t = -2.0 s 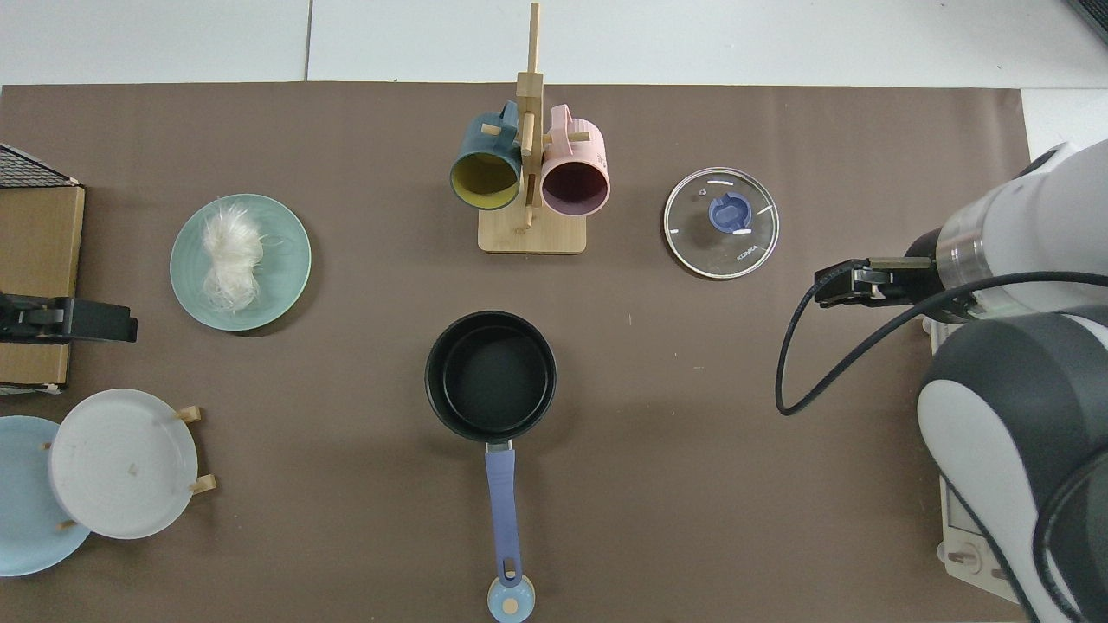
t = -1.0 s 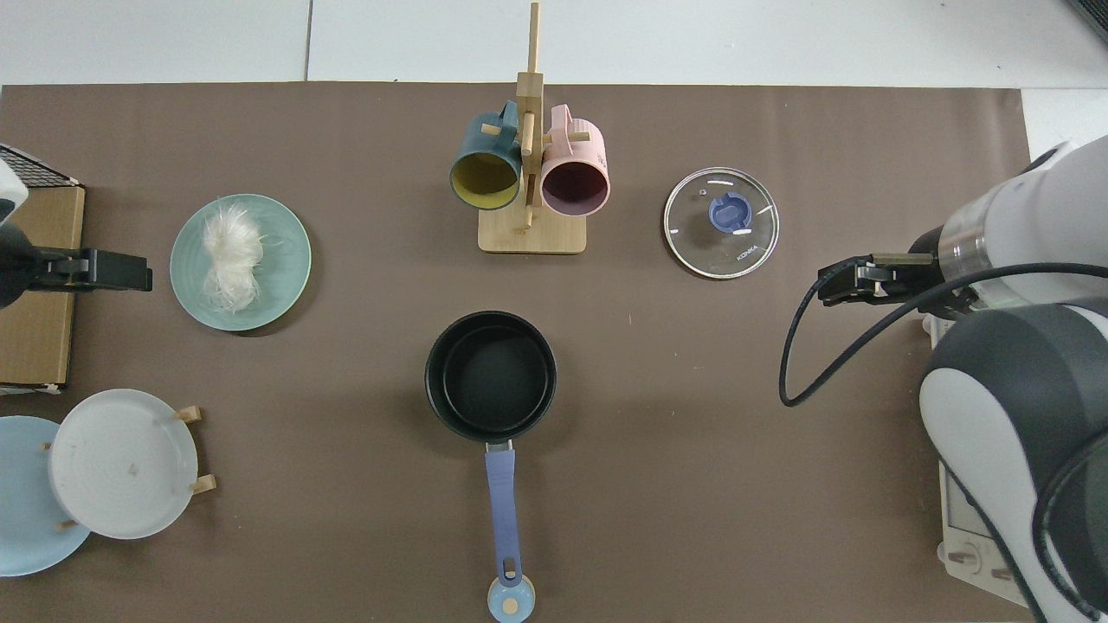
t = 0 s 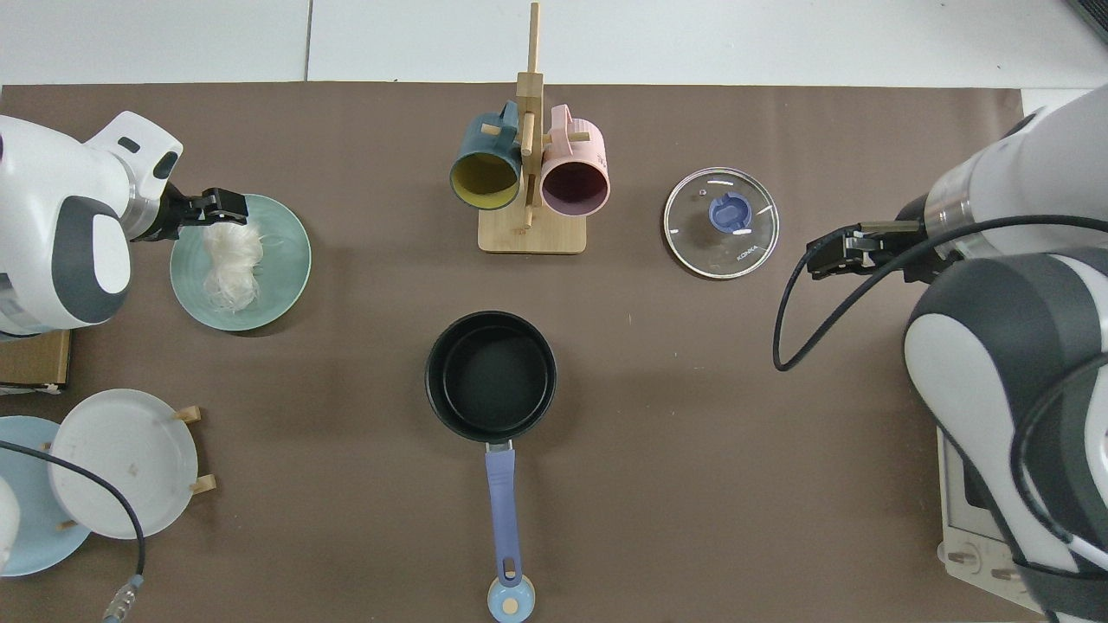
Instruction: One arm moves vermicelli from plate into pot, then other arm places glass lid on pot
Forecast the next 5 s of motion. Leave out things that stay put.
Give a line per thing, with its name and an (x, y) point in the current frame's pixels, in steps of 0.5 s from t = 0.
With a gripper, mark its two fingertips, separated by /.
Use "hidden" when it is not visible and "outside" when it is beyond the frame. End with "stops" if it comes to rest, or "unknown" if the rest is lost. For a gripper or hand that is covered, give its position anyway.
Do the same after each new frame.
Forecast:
white vermicelli bundle: (232, 258) (232, 258) (233, 259) (216, 256) (297, 299) (445, 355) (479, 389) (496, 403) (502, 396) (504, 386) (504, 386)
glass lid with blue knob: (720, 223) (720, 223) (720, 223) (720, 223) (720, 223) (720, 223) (721, 223) (725, 223) (757, 267) (787, 302) (696, 338)
robot's left gripper: (240, 218)/(177, 232) (263, 236)/(205, 249) (260, 244)/(229, 251) (241, 222)/(212, 230) (325, 268)/(291, 279) (479, 323)/(448, 332) (500, 354)/(470, 361) (519, 370)/(491, 376) (528, 375)/(481, 382) (505, 334)/(435, 348) (372, 298)/(289, 314)
robot's right gripper: (906, 274)/(821, 271) (847, 216)/(773, 213) (783, 196)/(720, 199) (760, 201)/(700, 207) (756, 205)/(698, 213) (745, 207)/(705, 213) (744, 209)/(704, 215) (754, 207)/(710, 214) (797, 250)/(747, 257) (829, 284)/(775, 291) (749, 312)/(695, 316)

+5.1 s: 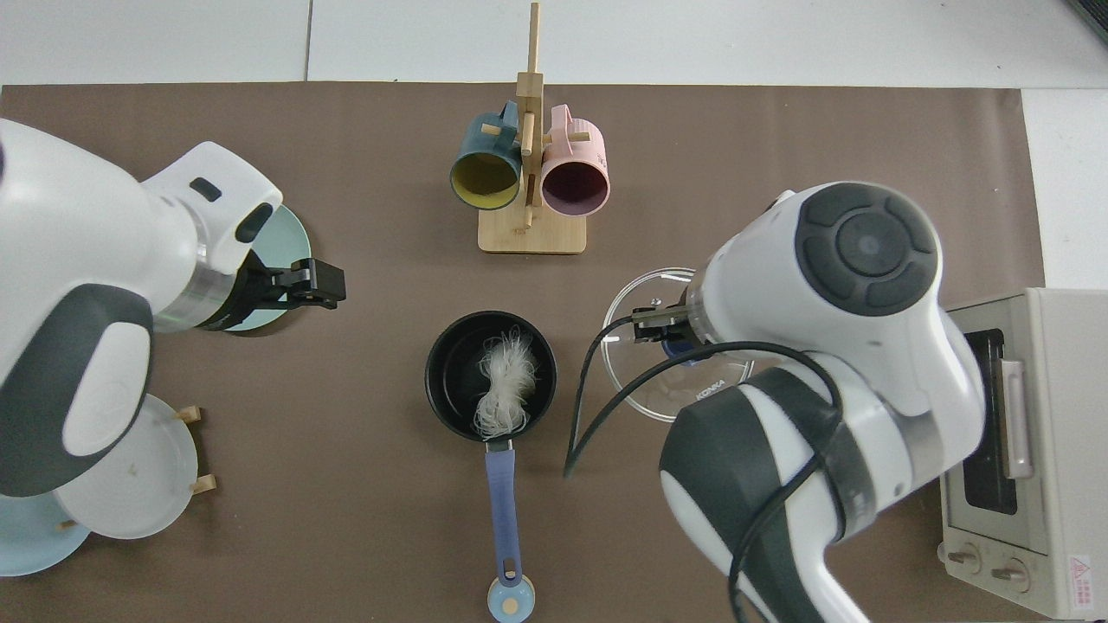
glass lid with blue knob: (679, 344) hidden hidden hidden hidden hidden hidden hidden hidden hidden (490, 374)
robot's left gripper: (336, 299)/(250, 313) (173, 316)/(81, 320) (142, 320)/(50, 320) (148, 330)/(57, 333) (149, 330)/(58, 333) (150, 330)/(59, 333) (153, 330)/(62, 332) (160, 329)/(68, 332) stops
robot's right gripper: (720, 325)/(665, 329) (580, 360)/(526, 361) (522, 353)/(473, 354) (513, 362)/(465, 365) (510, 368)/(462, 371) (512, 367)/(465, 370) (512, 360)/(465, 364) (516, 358)/(462, 362) (534, 350)/(464, 355) (618, 320)/(534, 324) (814, 275)/(725, 281)

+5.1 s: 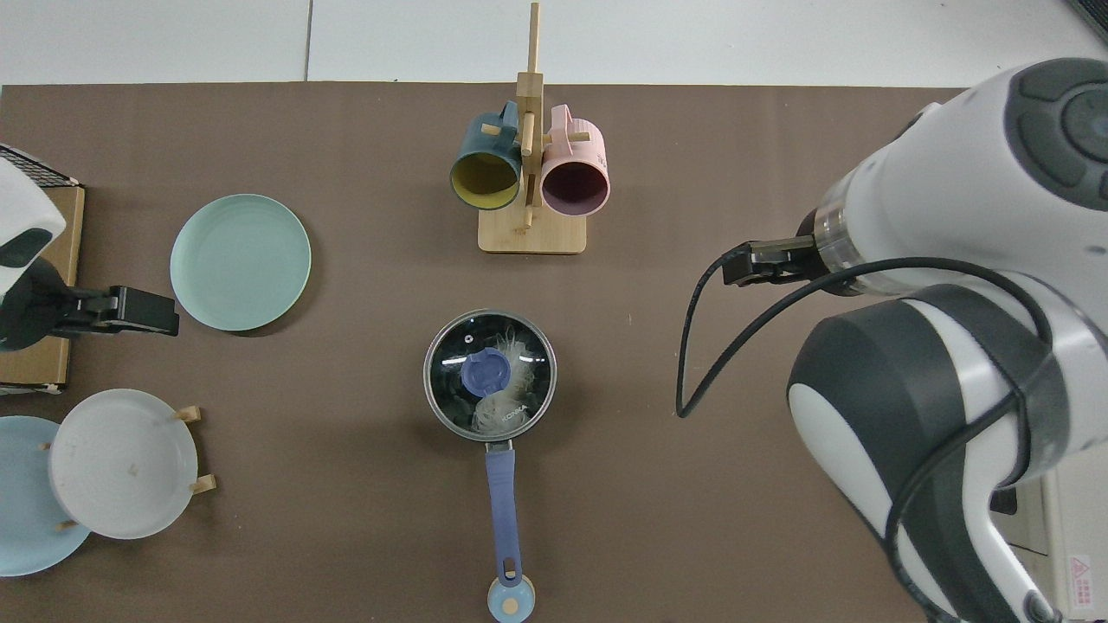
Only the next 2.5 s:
robot's right gripper: (838, 271)/(748, 276) (906, 272)/(819, 273) (924, 272)/(838, 273) (954, 282)/(864, 281) (979, 282)/(889, 277) (991, 279)/(899, 274)

